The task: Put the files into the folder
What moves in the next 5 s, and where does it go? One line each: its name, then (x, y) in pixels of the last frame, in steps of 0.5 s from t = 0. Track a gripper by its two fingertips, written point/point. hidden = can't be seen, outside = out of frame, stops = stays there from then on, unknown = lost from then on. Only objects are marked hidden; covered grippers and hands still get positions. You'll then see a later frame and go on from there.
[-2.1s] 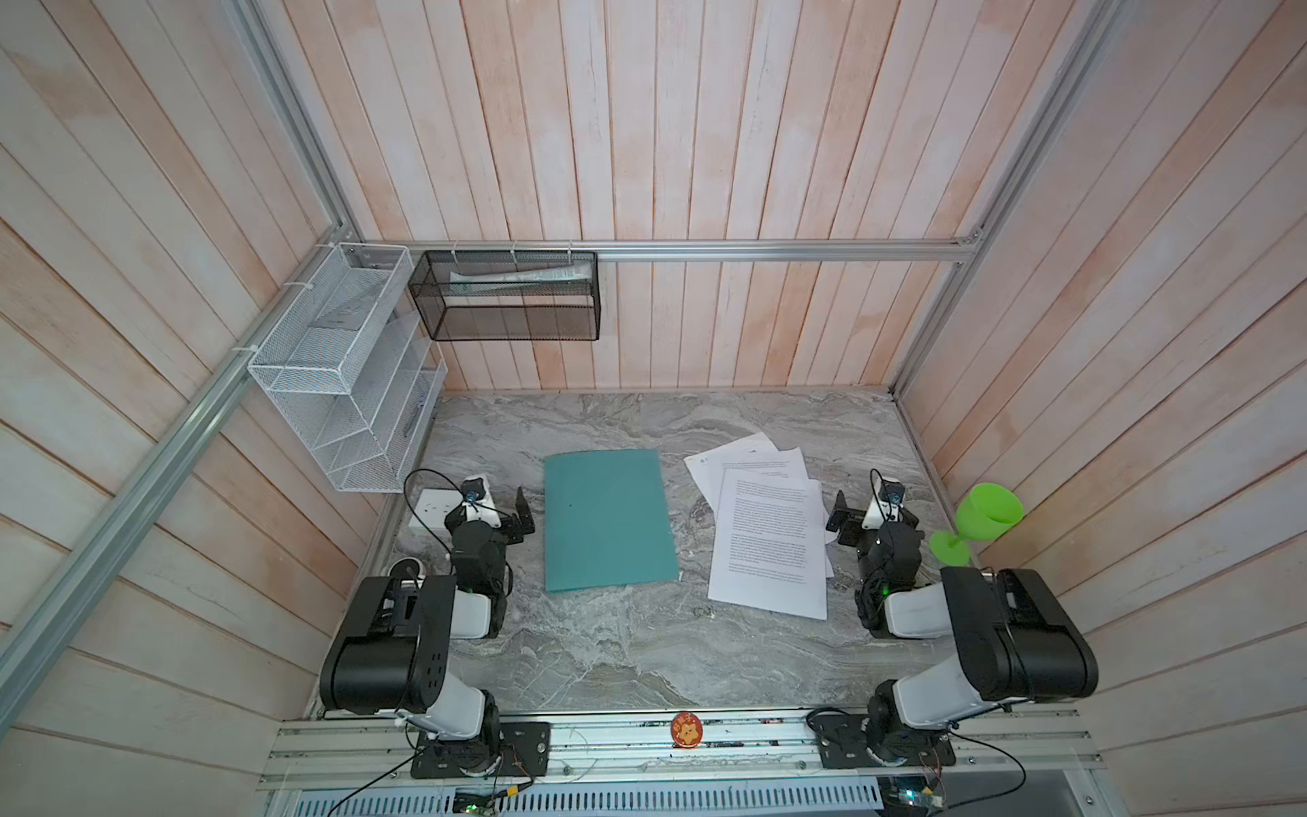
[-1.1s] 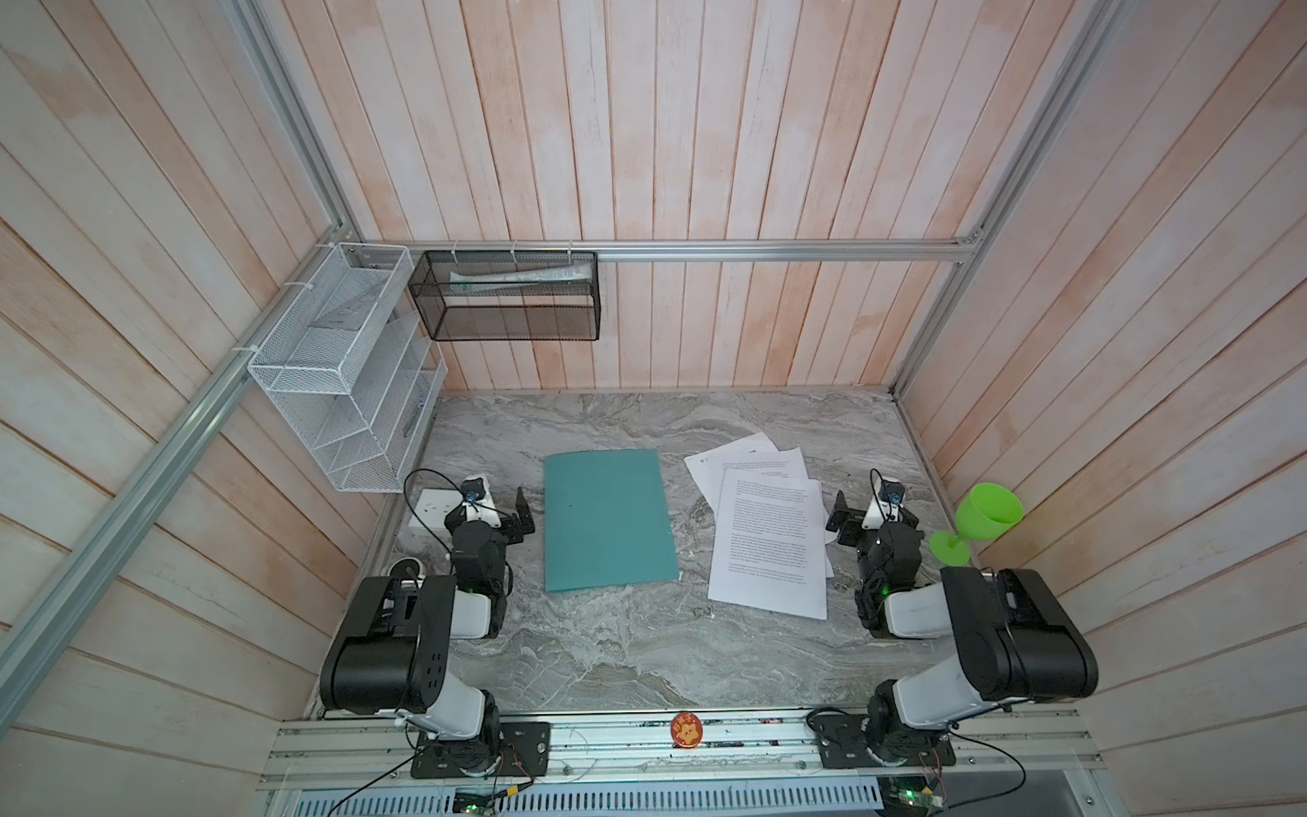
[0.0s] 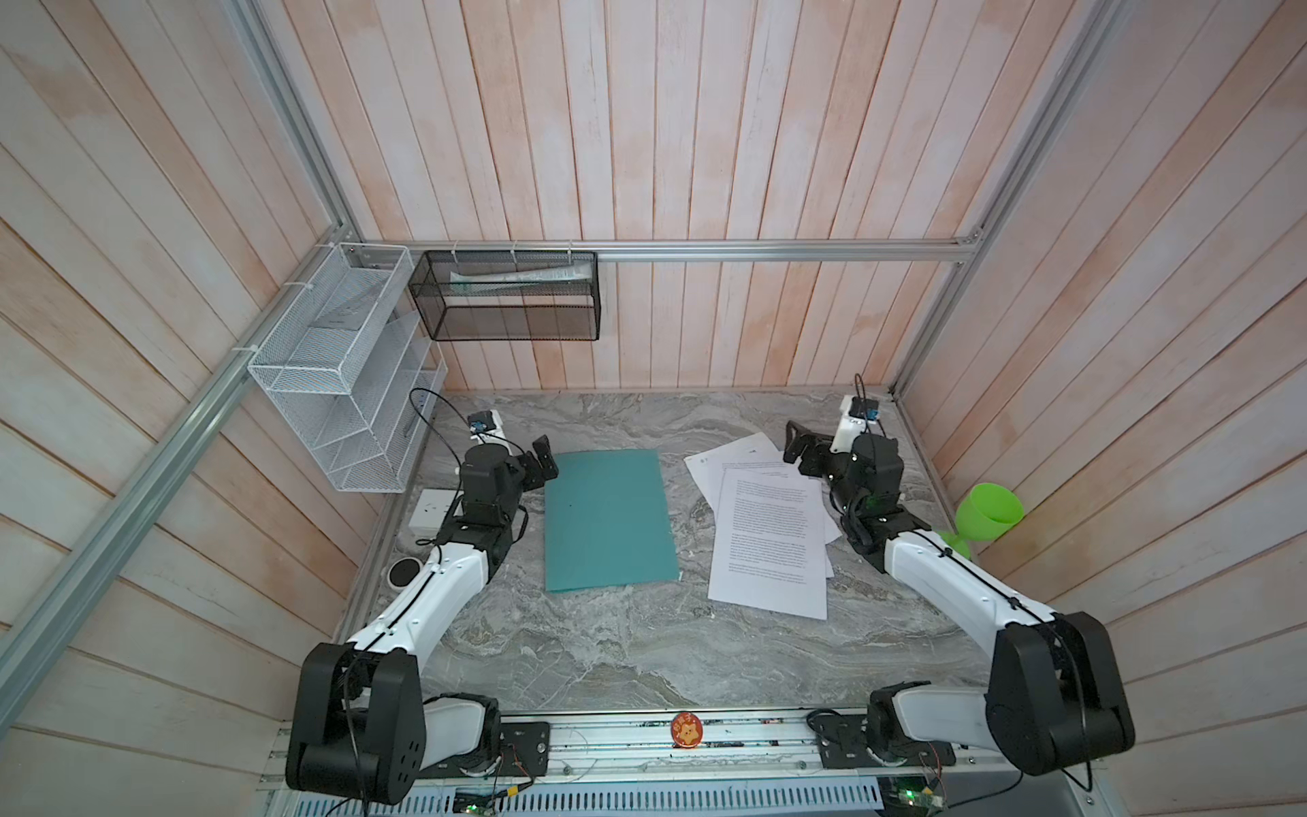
robot's left gripper: (498, 453)/(545, 439) (538, 515)/(579, 498) (569, 548)/(604, 527) (568, 594)/(603, 565) (569, 599)/(603, 568) (562, 594)/(595, 562) (555, 588)/(582, 555) (563, 589)/(576, 563) (565, 585)/(576, 560) (568, 577)/(576, 557) (579, 550)/(579, 550)
robot's right gripper: (793, 423)/(837, 431) (691, 462)/(712, 465) (661, 417)/(677, 420) (639, 413)/(653, 414) (625, 435)/(638, 436) (626, 448)/(638, 449) (633, 470)/(644, 471) stops

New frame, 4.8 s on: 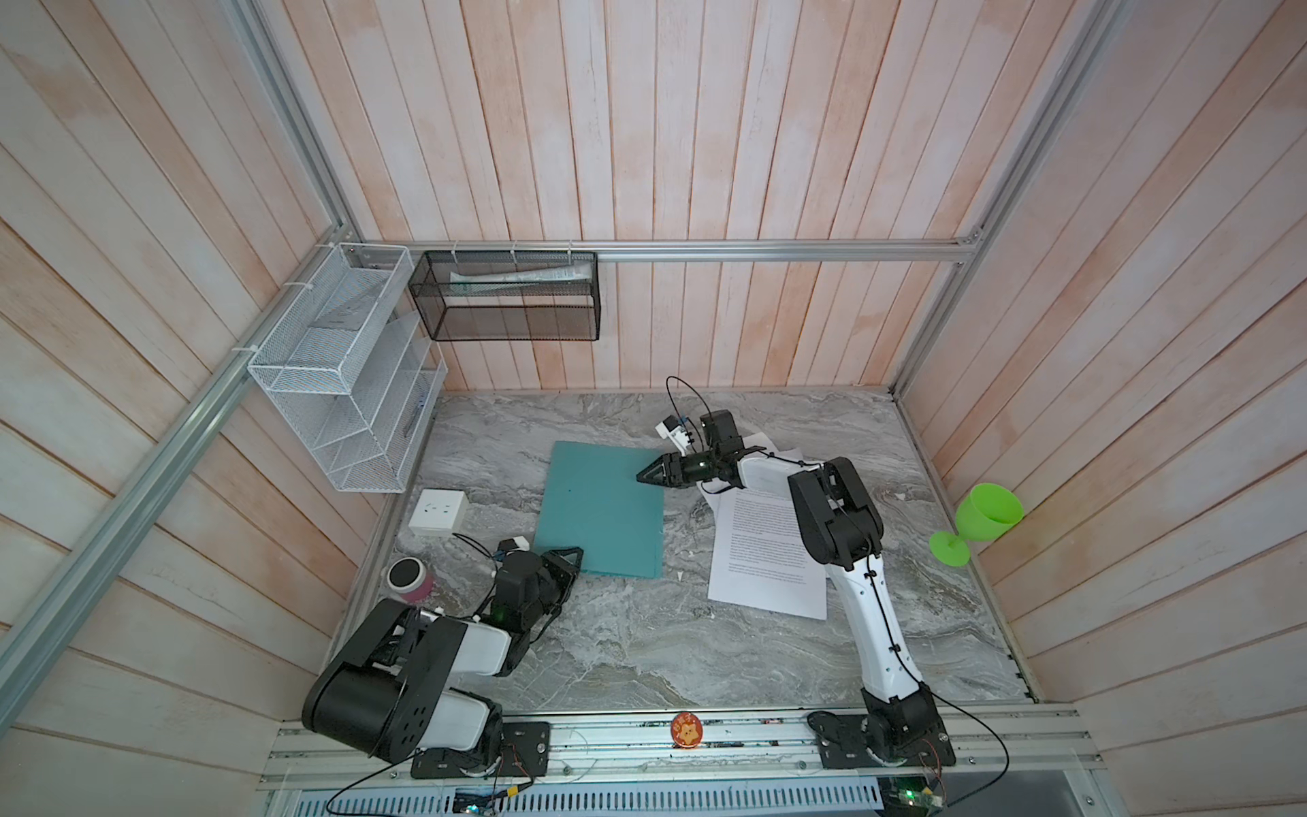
teal folder: (602, 511) (600, 505) (598, 502) (598, 502) (600, 502) (612, 494) (611, 494) (617, 496) (625, 490) (634, 491) (647, 504)
robot's left gripper: (575, 563)/(581, 551) (579, 542)/(579, 542) (579, 537)/(579, 537) (581, 534)/(581, 534) (584, 552)/(586, 546) (573, 563)/(604, 542) (594, 521)/(636, 515) (612, 511)/(655, 513) (621, 515)/(624, 516) (621, 506)/(621, 506) (590, 513)/(600, 512)
robot's right gripper: (637, 479)/(646, 480) (649, 483)/(660, 486) (661, 498)/(671, 502) (652, 512)/(657, 516) (643, 503)/(643, 503) (643, 487)/(643, 487) (635, 482)/(635, 482) (631, 479)/(631, 479) (629, 473)/(629, 473) (651, 431)/(656, 435) (653, 454)/(657, 457)

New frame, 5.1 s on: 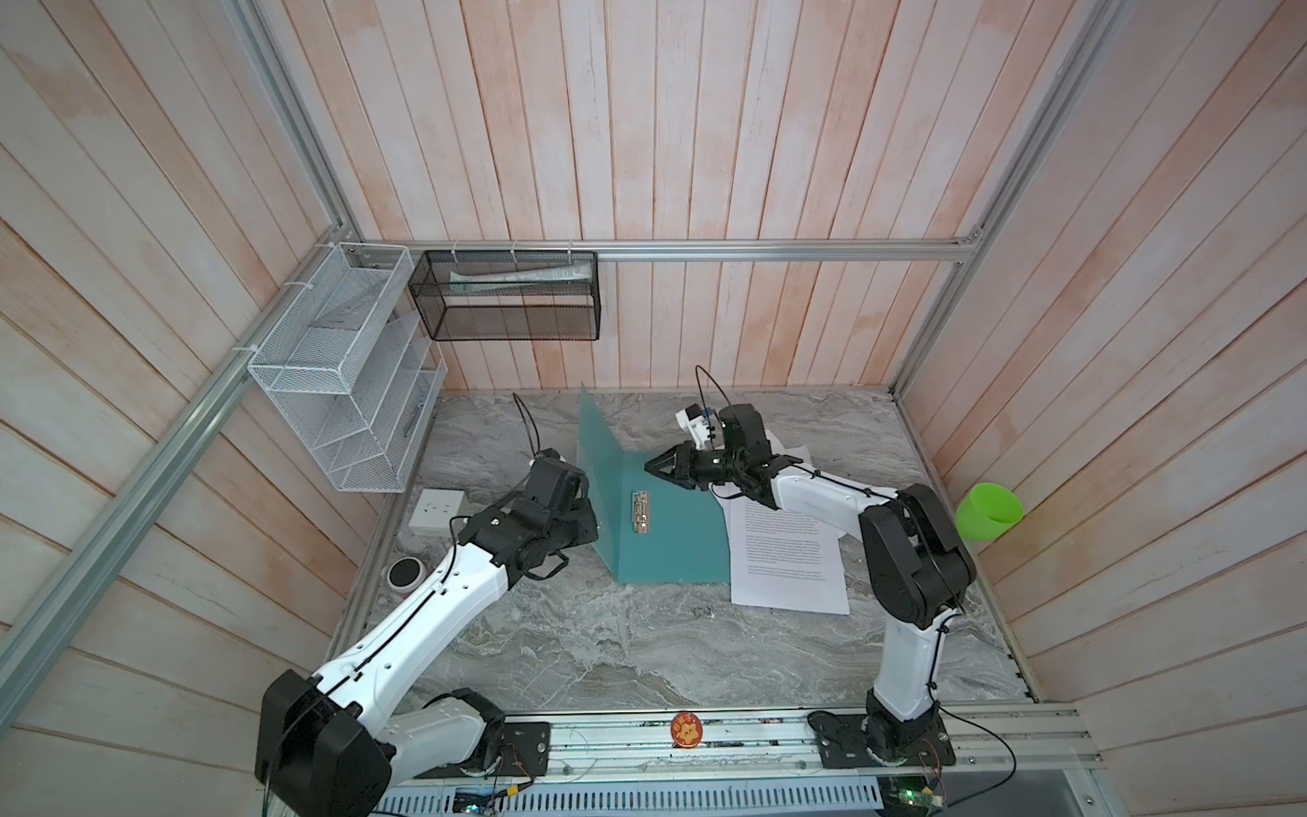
teal folder: (649, 507) (623, 511) stops
printed white paper sheet: (784, 541) (784, 541) (784, 541) (784, 541) (784, 541) (784, 541) (779, 538) (772, 535) (763, 532) stops
robot's left gripper: (571, 522)/(592, 517) (514, 533)/(545, 517) (545, 499)/(577, 486) (608, 480)/(639, 476) (637, 466)/(668, 464) (681, 490)/(710, 489) (704, 488)/(730, 487) (710, 505)/(733, 504) (713, 518)/(735, 517) stops
robot's right gripper: (646, 466)/(650, 469) (645, 494)/(655, 496) (717, 462)/(733, 463) (763, 469)/(780, 473) (806, 471)/(820, 478) (821, 515)/(833, 523) (828, 535)/(839, 544) (815, 532)/(823, 539) (806, 540)/(811, 546) (801, 532)/(804, 537) (786, 525)/(788, 529)

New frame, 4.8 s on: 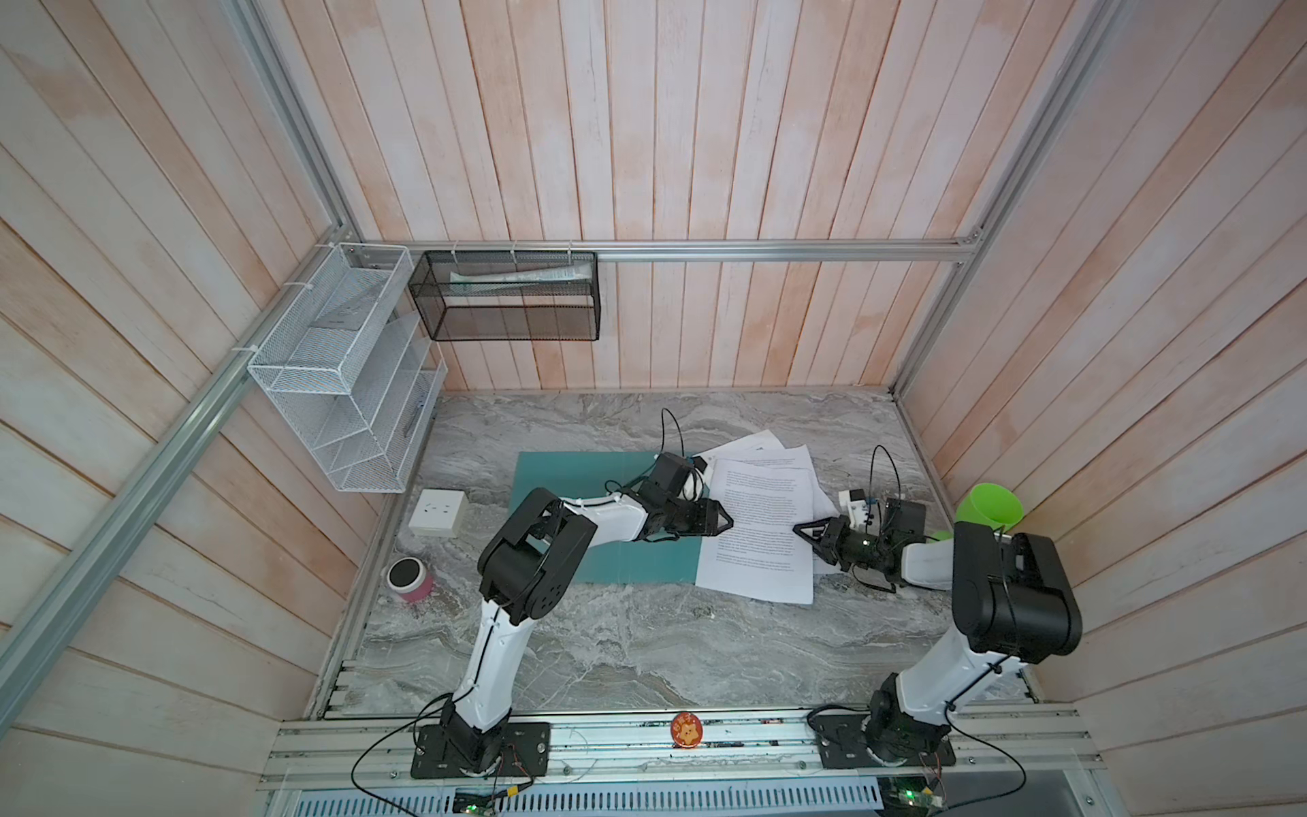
printed white paper sheet: (758, 529) (754, 518) (749, 506) (700, 466) (653, 449) (645, 455) (636, 461) (624, 464) stops
robot's left gripper: (714, 524)/(733, 524) (711, 522)/(730, 522) (699, 474)/(727, 471) (586, 479)/(613, 468) (532, 505)/(562, 485) (504, 532)/(538, 509) (495, 537)/(528, 513) (503, 528)/(533, 506) stops
robot's right gripper: (795, 529)/(798, 534) (781, 521)/(781, 521) (770, 492)/(770, 492) (714, 437)/(714, 437) (657, 437)/(657, 437) (657, 443)/(657, 443) (647, 446)/(647, 446) (641, 455)/(641, 455) (633, 460)/(633, 460) (637, 451)/(637, 451) (633, 442)/(633, 442)

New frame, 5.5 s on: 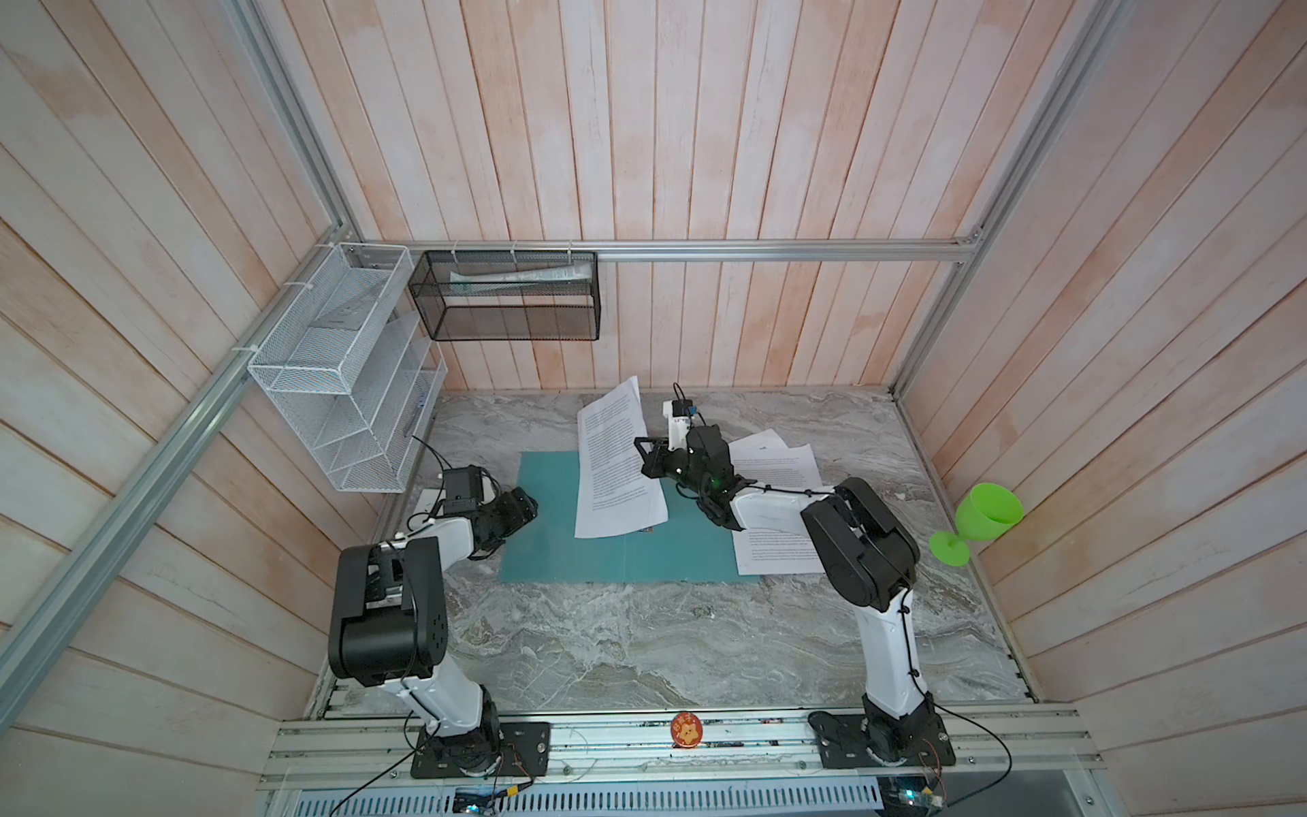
printed white paper sheet: (617, 462) (617, 451) (605, 465) (600, 479) (602, 492) (600, 499) (596, 503) (592, 506) stops
robot's right gripper: (635, 440)/(635, 440) (626, 431)/(626, 431) (619, 439)/(619, 439) (619, 451)/(619, 451) (627, 471)/(627, 471) stops

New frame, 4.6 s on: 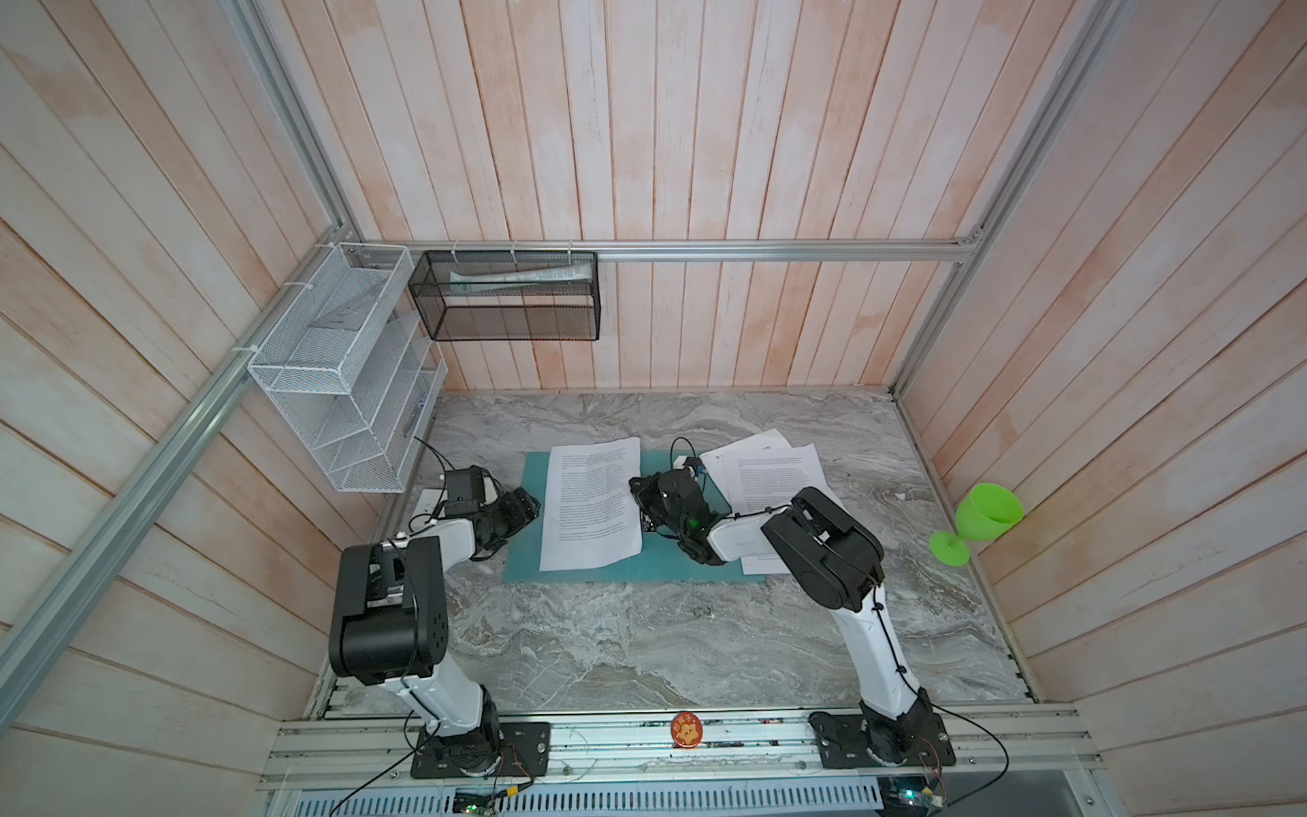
robot's right gripper: (631, 480)/(631, 480) (624, 480)/(624, 480) (617, 481)/(617, 481) (609, 486)/(609, 486) (609, 488)/(614, 494) (598, 502)/(603, 507) (602, 506)/(602, 506) (613, 506)/(613, 507) (618, 539)/(618, 539) (608, 552)/(608, 552) (599, 551)/(599, 551)

